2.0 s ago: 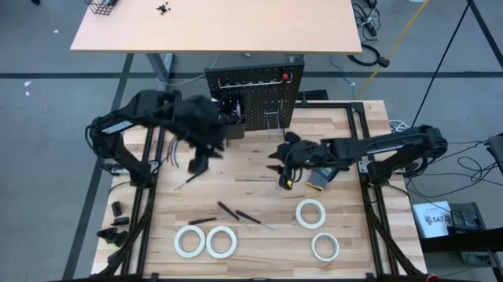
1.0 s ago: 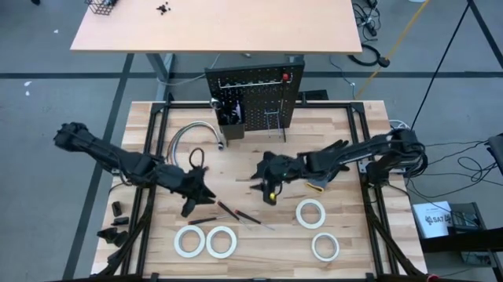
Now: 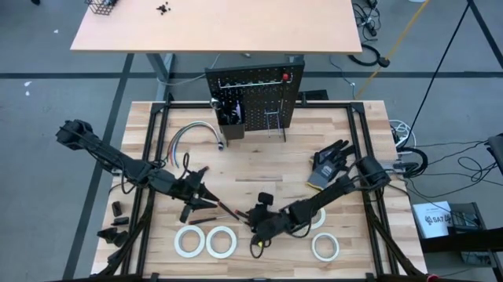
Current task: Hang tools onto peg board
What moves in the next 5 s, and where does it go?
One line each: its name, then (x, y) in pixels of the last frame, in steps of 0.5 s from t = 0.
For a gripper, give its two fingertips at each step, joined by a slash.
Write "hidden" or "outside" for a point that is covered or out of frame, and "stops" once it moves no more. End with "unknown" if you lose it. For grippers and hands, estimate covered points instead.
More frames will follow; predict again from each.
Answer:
black screwdriver with red cap: (253, 219) (253, 219) (253, 216) (251, 207) (249, 188) (247, 174) (244, 170) stops
robot's left gripper: (219, 201)/(217, 206) (219, 200)/(218, 206) (220, 198)/(219, 203) (222, 192)/(221, 197) (221, 168)/(222, 171) (226, 165)/(226, 166) (236, 168)/(237, 171) (237, 157)/(238, 160) stops
robot's right gripper: (244, 221)/(246, 213) (250, 221)/(252, 213) (255, 218)/(256, 216) (250, 207)/(251, 206) (248, 188)/(249, 186) (247, 173)/(248, 172) (245, 169)/(246, 168) stops

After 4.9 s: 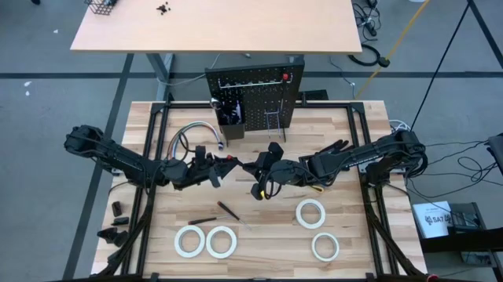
black screwdriver with red cap: (244, 168) (244, 168) (246, 167) (249, 149) (259, 120) (272, 96) (274, 95) (272, 93) (270, 92) stops
robot's left gripper: (238, 158)/(239, 161) (239, 161)/(239, 162) (239, 160)/(239, 162) (244, 149)/(245, 151) (253, 105)/(255, 107) (271, 82)/(273, 84) (271, 81)/(272, 83) (268, 78)/(270, 80) (268, 77)/(269, 79) (265, 78)/(267, 79) (263, 73)/(266, 77)
robot's right gripper: (245, 167)/(245, 166) (245, 167)/(245, 166) (245, 169)/(250, 159) (282, 153)/(287, 142) (287, 160)/(292, 151) stops

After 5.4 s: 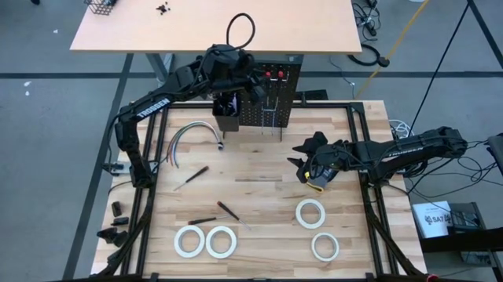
black screwdriver with red cap: (193, 177) (193, 177) (193, 177) (193, 177) (193, 177) (193, 177) (193, 176) (193, 176) (206, 166) (219, 146) (232, 126)
robot's left gripper: (262, 72)/(266, 77) (236, 92)/(239, 97) (200, 156)/(201, 162) (200, 168)/(202, 172) (202, 170)/(204, 174) (204, 168)/(206, 172) (205, 171)/(205, 173) (205, 169)/(206, 170) (215, 154)/(215, 156) (214, 122)/(214, 124) (245, 107)/(246, 109)
robot's right gripper: (288, 159)/(293, 150) (281, 158)/(284, 149) (259, 173)/(261, 164) (243, 187)/(245, 176) (244, 188)/(246, 178) (248, 191)/(250, 181) (249, 191)/(251, 181) (250, 191)/(252, 181) (250, 186)/(252, 176) (258, 175)/(262, 165) (281, 163)/(285, 153)

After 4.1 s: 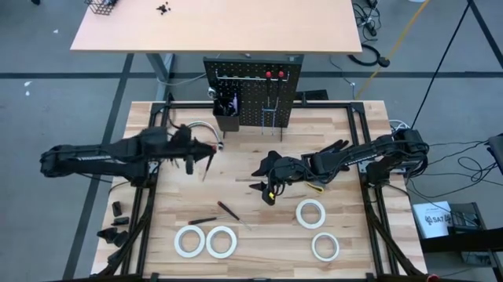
black screwdriver with red cap: (209, 163) (222, 142) (234, 122) (247, 101) (251, 91) (254, 83) (254, 79) (255, 77) (256, 79) (257, 82) (257, 89)
robot's left gripper: (216, 149)/(216, 151) (218, 118)/(218, 120) (249, 106)/(250, 107) (246, 85)/(247, 86) (252, 77)/(253, 78) (254, 66)/(256, 68) (253, 62)/(254, 63) (254, 61)/(256, 63) (257, 63)/(259, 64) (256, 62)/(261, 67) (247, 55)/(252, 61)
robot's right gripper: (250, 186)/(252, 176) (261, 169)/(265, 159) (285, 161)/(289, 151) (291, 161)/(294, 151) (289, 150)/(293, 141) (289, 148)/(293, 139) (289, 145)/(294, 136) stops

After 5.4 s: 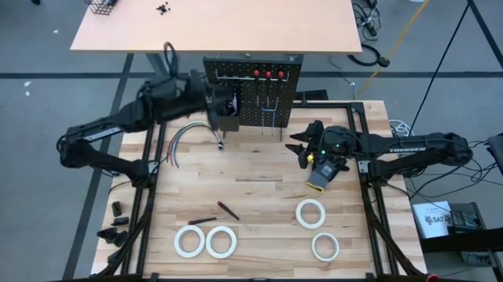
black screwdriver with red cap: (232, 214) (232, 214) (232, 214) (232, 214) (232, 214) (234, 208) (242, 195) (257, 178) (264, 171) (266, 172) (270, 172)
robot's left gripper: (232, 86)/(235, 92) (219, 173)/(216, 180) (225, 194)/(221, 199) (226, 204)/(222, 208) (227, 203)/(223, 208) (224, 203)/(223, 204) (232, 187)/(231, 189) (249, 160)/(248, 161) (259, 159)/(258, 160) (259, 162)/(258, 163) (259, 157)/(257, 164)
robot's right gripper: (286, 146)/(290, 138) (269, 152)/(272, 144) (266, 161)/(269, 153) (269, 169)/(272, 160) (270, 169)/(272, 160) (270, 169)/(272, 160) (269, 175)/(270, 167) (269, 172)/(271, 170) (262, 172)/(264, 170) (262, 175)/(263, 174) (263, 175)/(263, 174)

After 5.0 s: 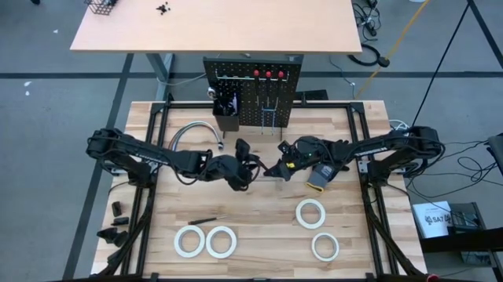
black screwdriver with red cap: (270, 172) (268, 166) (267, 163) (268, 166) (267, 164) (266, 161) (266, 161) (266, 161) (264, 158) (258, 139) (247, 101)
robot's left gripper: (259, 157)/(257, 164) (250, 164)/(252, 174) (254, 162)/(256, 170) (256, 159)/(256, 169) (260, 155)/(260, 166) (261, 149)/(261, 160) (261, 145)/(262, 154) (263, 145)/(264, 154) (264, 149)/(264, 151) (252, 131)/(253, 133) (244, 81)/(246, 83)
robot's right gripper: (263, 175)/(263, 174) (267, 172)/(267, 171) (263, 166)/(262, 165) (263, 170)/(263, 168) (262, 168)/(262, 167) (261, 166)/(261, 164) (261, 165)/(261, 164) (261, 165)/(260, 163) (261, 164)/(260, 163) (264, 156)/(264, 145) (281, 143)/(282, 130)

